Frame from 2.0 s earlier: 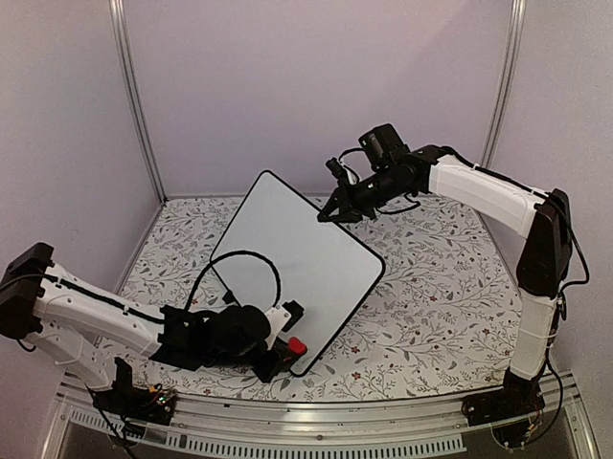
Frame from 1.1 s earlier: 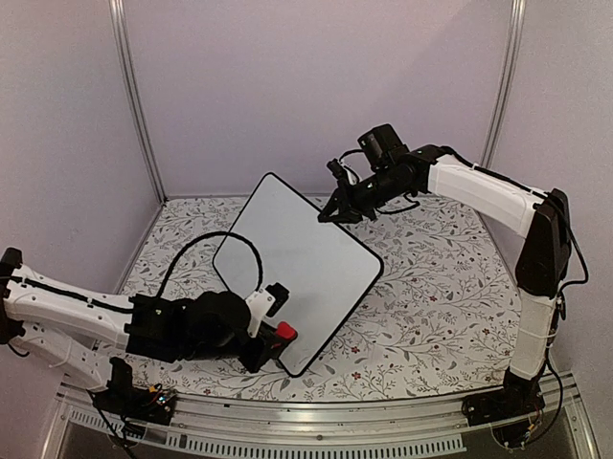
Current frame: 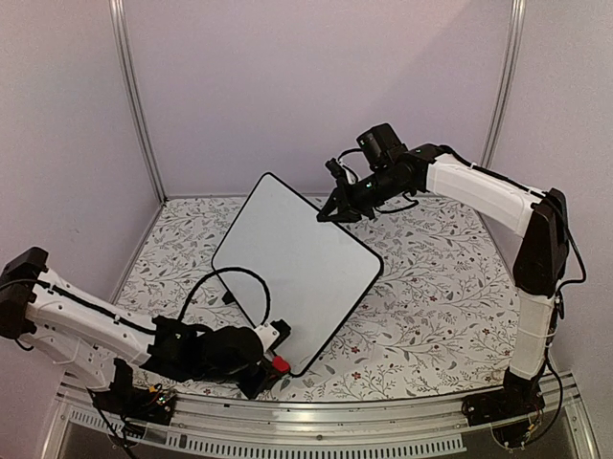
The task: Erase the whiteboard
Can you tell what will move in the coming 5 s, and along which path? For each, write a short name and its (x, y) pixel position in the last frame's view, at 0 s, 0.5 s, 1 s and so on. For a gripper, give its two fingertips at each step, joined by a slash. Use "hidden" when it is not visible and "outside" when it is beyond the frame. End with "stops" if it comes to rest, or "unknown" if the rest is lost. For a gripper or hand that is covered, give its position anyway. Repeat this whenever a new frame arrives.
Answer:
red and black eraser: (277, 370) (280, 352) (299, 358) (287, 368) (283, 361) (303, 359) (291, 367) (279, 364) (278, 365) (279, 369) (270, 344)
robot's left gripper: (274, 369)/(280, 375) (276, 352)/(283, 358) (296, 354)/(303, 361) (286, 366)/(292, 372) (275, 362)/(282, 368) (304, 355)/(310, 362) (293, 363)/(299, 370) (269, 366)/(276, 373) (289, 359)/(295, 365) (278, 366)/(285, 373) (265, 350)/(272, 356)

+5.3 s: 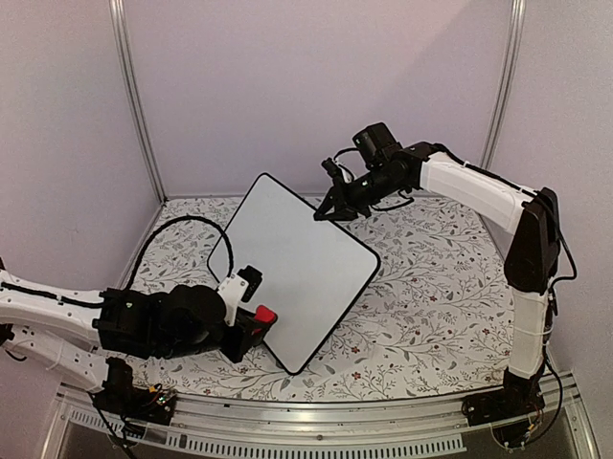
red and black eraser: (262, 322) (239, 299) (211, 293) (194, 290) hidden (190, 292) (206, 287) (222, 285) (204, 331) (187, 372) (184, 383)
robot's left gripper: (259, 320)/(267, 326) (237, 297)/(246, 300) (215, 287)/(223, 288) (179, 293)/(187, 291) (163, 304)/(184, 296) (178, 297)/(211, 287) (206, 283)/(230, 277) (224, 282)/(233, 285) (232, 288)/(238, 292) (211, 285)/(230, 290) (208, 287)/(240, 292)
robot's right gripper: (317, 218)/(318, 218) (316, 216)/(317, 217) (307, 203)/(324, 209) (330, 184)/(359, 193) (359, 195)/(389, 203) (375, 211)/(401, 214) (304, 233)/(320, 218) (250, 258)/(267, 249) (239, 265)/(258, 265) (261, 281)/(288, 271) (350, 225)/(388, 209)

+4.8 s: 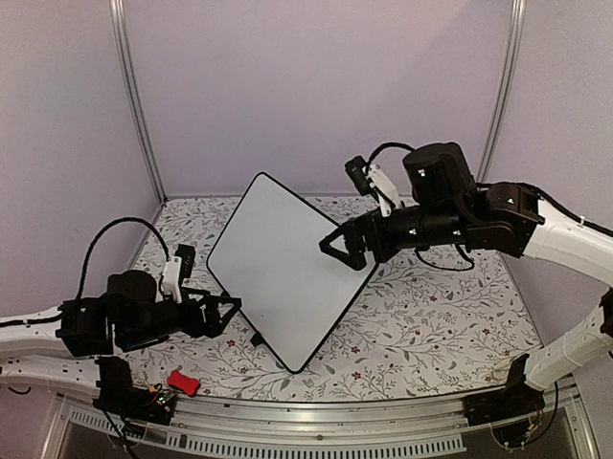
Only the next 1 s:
robot's left gripper: (211, 296)/(240, 303) (180, 274)/(215, 275) (156, 277)/(191, 273)
robot's right gripper: (321, 246)/(355, 228) (389, 238)/(429, 222) (420, 256)/(461, 242)

